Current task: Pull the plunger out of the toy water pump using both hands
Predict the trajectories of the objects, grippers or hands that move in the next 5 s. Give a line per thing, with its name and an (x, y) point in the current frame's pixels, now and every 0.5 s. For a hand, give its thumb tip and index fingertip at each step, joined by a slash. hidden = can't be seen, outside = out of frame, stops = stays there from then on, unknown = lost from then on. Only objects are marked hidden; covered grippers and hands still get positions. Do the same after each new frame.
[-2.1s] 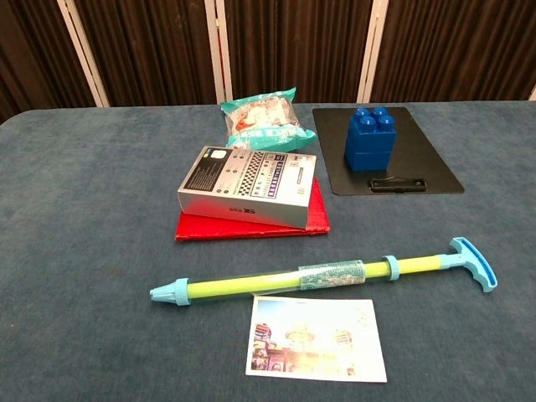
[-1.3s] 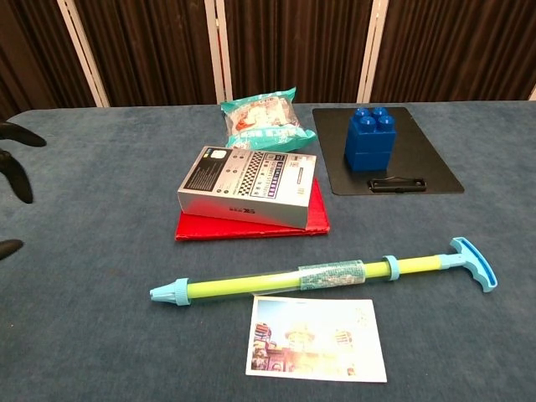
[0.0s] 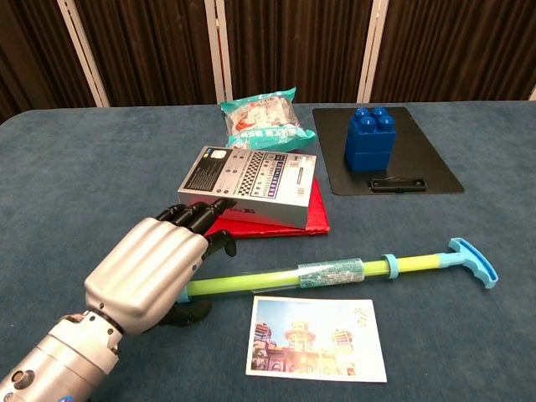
green and blue toy water pump: (331, 273) (328, 268) (332, 290) (333, 281) (347, 282) (367, 295) (377, 304) (381, 308) (382, 308) (382, 306) (378, 293)
left robot hand: (209, 303)/(232, 254) (193, 290)/(207, 258) (186, 283)/(199, 259) (184, 256)/(198, 232) (197, 256)/(211, 232) (212, 267)/(226, 243) (221, 276)/(235, 251) (224, 279)/(239, 254) (227, 277)/(241, 253) (228, 274)/(242, 249) (223, 257)/(236, 231)
right robot hand: outside outside outside outside outside outside outside (531, 380)/(513, 316) (518, 367)/(508, 329) (512, 358)/(508, 336) (512, 351)/(509, 329)

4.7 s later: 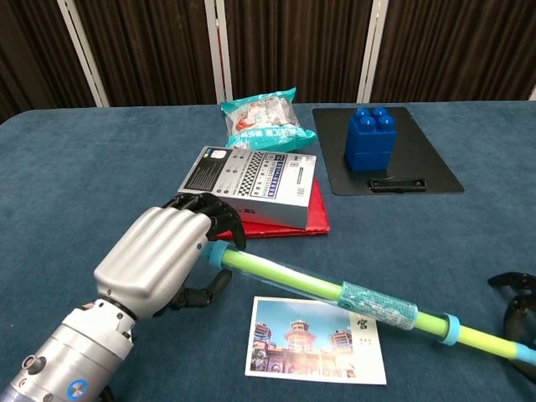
green and blue toy water pump: (382, 306) (375, 285) (369, 263) (364, 237) (359, 218) (356, 198) (354, 184) (351, 173) (348, 164) (346, 159) (346, 177)
left robot hand: (229, 272)/(242, 247) (219, 247)/(232, 221) (209, 224)/(220, 197) (195, 211)/(205, 183) (183, 197)/(192, 168) (176, 187)/(185, 157) (169, 178)/(178, 147) (162, 170)/(172, 137) (155, 163)/(165, 129) (149, 161)/(159, 126) (153, 183)/(163, 149)
right robot hand: (512, 359)/(508, 338) (512, 345)/(509, 324) (516, 327)/(514, 305) (534, 292)/(533, 271) outside outside outside outside outside outside outside

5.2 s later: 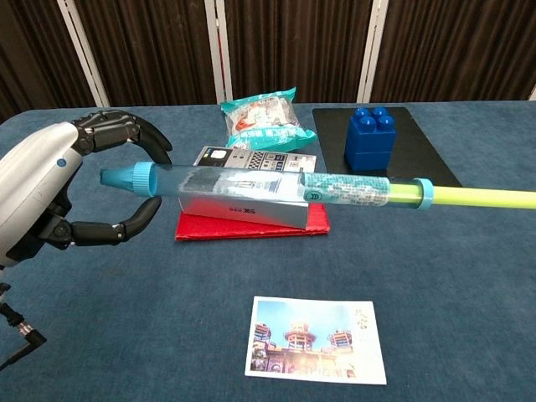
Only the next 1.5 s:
green and blue toy water pump: (347, 189) (362, 255) (363, 264) (363, 264)
left robot hand: (157, 198)/(167, 165) (139, 265)/(143, 223) (102, 258)/(113, 190) (0, 219)/(17, 146)

